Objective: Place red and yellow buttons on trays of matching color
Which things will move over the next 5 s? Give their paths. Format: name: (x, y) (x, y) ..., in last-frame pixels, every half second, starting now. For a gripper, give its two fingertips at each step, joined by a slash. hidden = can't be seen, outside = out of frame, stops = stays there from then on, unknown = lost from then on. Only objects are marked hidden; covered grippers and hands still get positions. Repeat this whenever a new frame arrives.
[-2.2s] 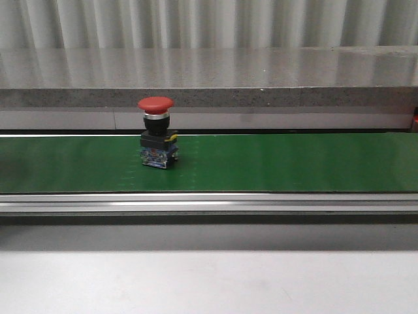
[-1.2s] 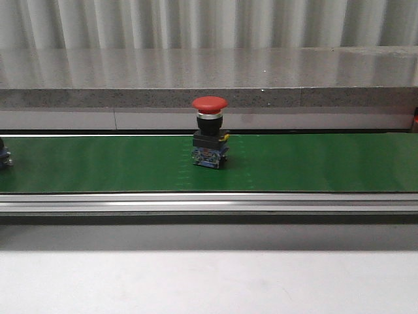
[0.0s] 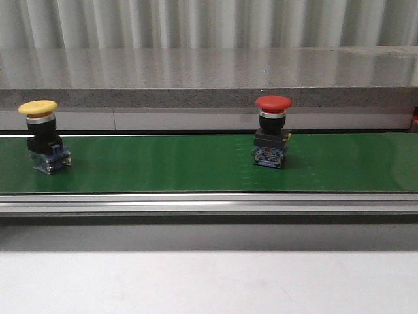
red mushroom push button: (272, 132) (299, 132) (324, 132) (349, 128) (368, 120) hidden hidden hidden hidden hidden hidden
yellow mushroom push button: (44, 137) (71, 137) (97, 136) (124, 136) (150, 136) (176, 136) (202, 135) (230, 135) (258, 135) (285, 135) (310, 135)
robot's right gripper: outside outside (356, 125)/(404, 122) (334, 129)/(374, 126) (368, 97)/(392, 98) outside stops

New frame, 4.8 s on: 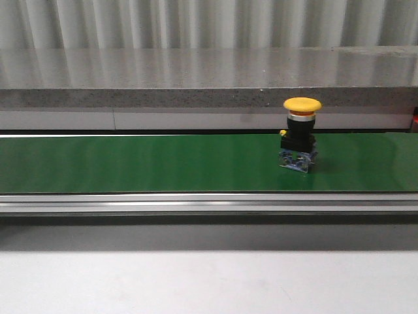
yellow mushroom push button: (300, 135) (325, 135) (353, 134) (382, 134) (407, 131) (417, 118) hidden hidden hidden hidden hidden
robot's right gripper: outside outside outside outside (397, 129)/outside outside outside stops

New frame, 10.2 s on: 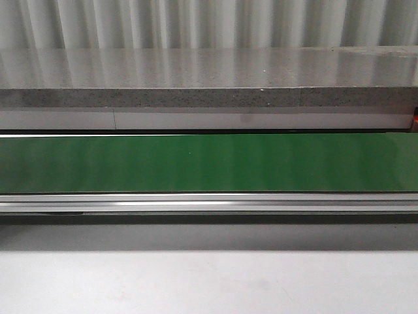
red mushroom push button: hidden hidden hidden hidden hidden (12, 136) (37, 136) (62, 135) (85, 135) (112, 135) (140, 135)

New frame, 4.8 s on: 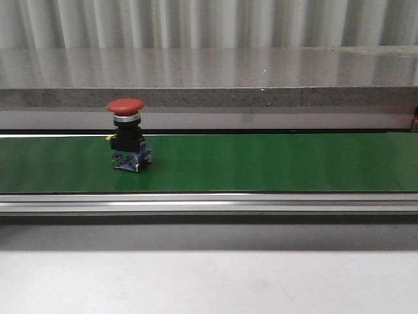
red mushroom push button: (129, 135) (156, 135) (183, 135) (209, 135) (235, 135) (262, 134) (289, 134) (317, 133) (346, 86) hidden hidden
yellow mushroom push button: hidden hidden (0, 141) (8, 139) (27, 137) (52, 137) (79, 137) (106, 136) (133, 136) (157, 136) (184, 135)
robot's right gripper: outside outside outside outside outside outside (363, 95)/(410, 97) (314, 119)/(356, 118) (338, 83)/(361, 85) outside outside

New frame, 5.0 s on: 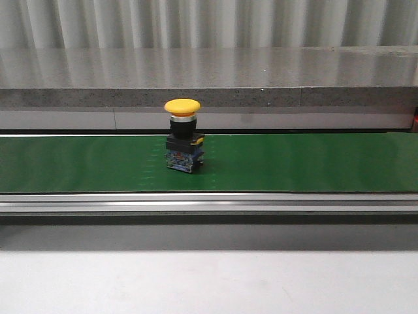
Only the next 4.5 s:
yellow mushroom push button: (184, 135) (209, 135) (235, 135) (260, 135) (286, 135) (314, 135) (341, 134) (364, 125) hidden hidden
robot's right gripper: outside outside outside outside outside (383, 102)/(410, 99) (339, 129)/(366, 123) (359, 117)/(379, 114) outside outside

